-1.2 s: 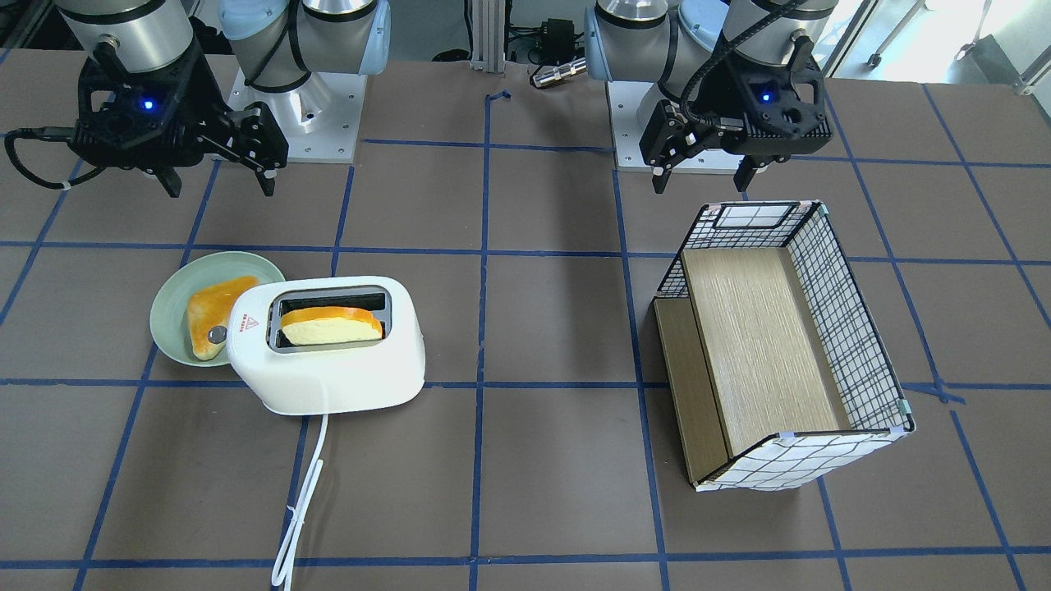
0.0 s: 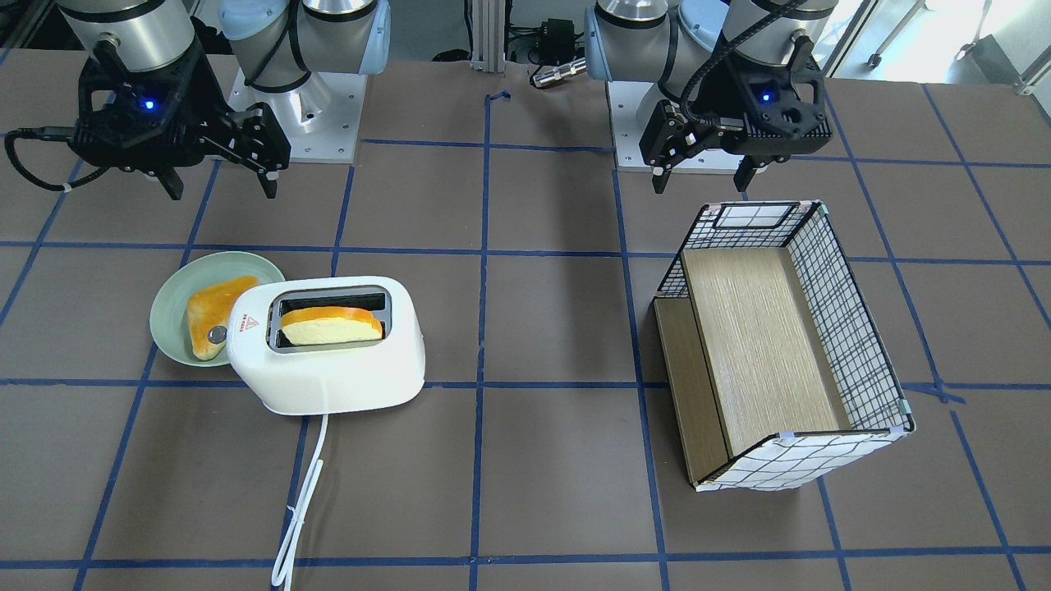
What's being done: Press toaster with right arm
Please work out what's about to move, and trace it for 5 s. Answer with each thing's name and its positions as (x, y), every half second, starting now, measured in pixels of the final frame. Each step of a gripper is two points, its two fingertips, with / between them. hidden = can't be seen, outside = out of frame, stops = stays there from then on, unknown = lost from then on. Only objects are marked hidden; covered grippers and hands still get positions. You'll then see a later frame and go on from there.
robot's right gripper: (270, 193)/(184, 194) (266, 196)/(180, 196) (264, 198)/(178, 198) (252, 203)/(167, 202) (238, 207)/(164, 206) (185, 214)/(181, 214) (158, 238)/(158, 238) (173, 276)/(173, 276) (203, 302)/(203, 302) (215, 315)/(215, 315) (220, 322)/(219, 322)

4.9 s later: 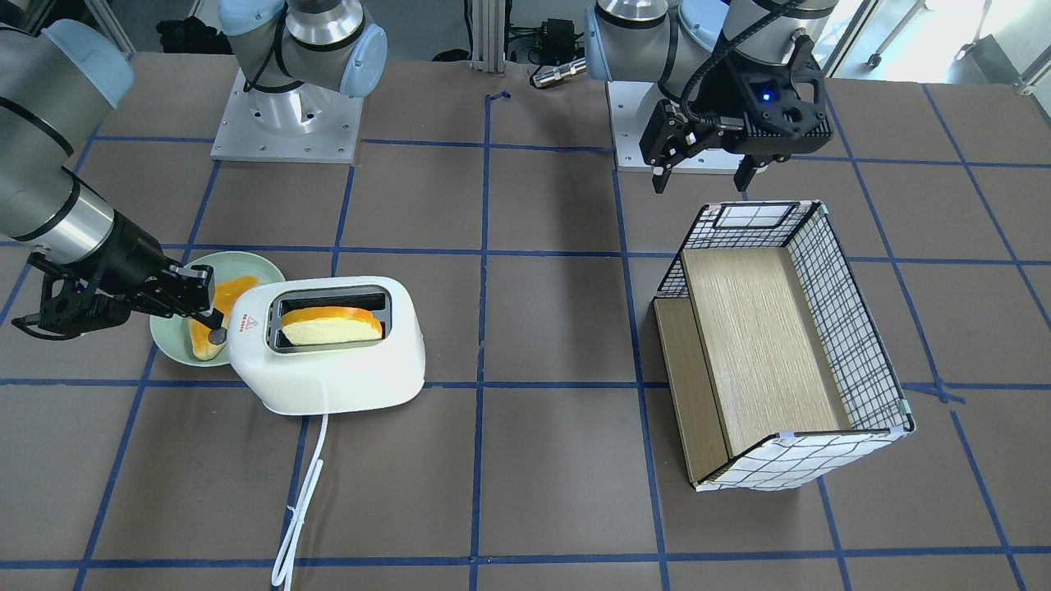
robot's right gripper: (219, 322)/(219, 322) (222, 328)/(222, 328) (223, 335)/(222, 335) (225, 338)/(225, 338) (231, 339)/(231, 340) (218, 341)/(218, 341) (199, 330)/(159, 333) (172, 278)/(103, 279) (172, 246)/(95, 245) (263, 236)/(184, 232) (275, 220)/(194, 213)

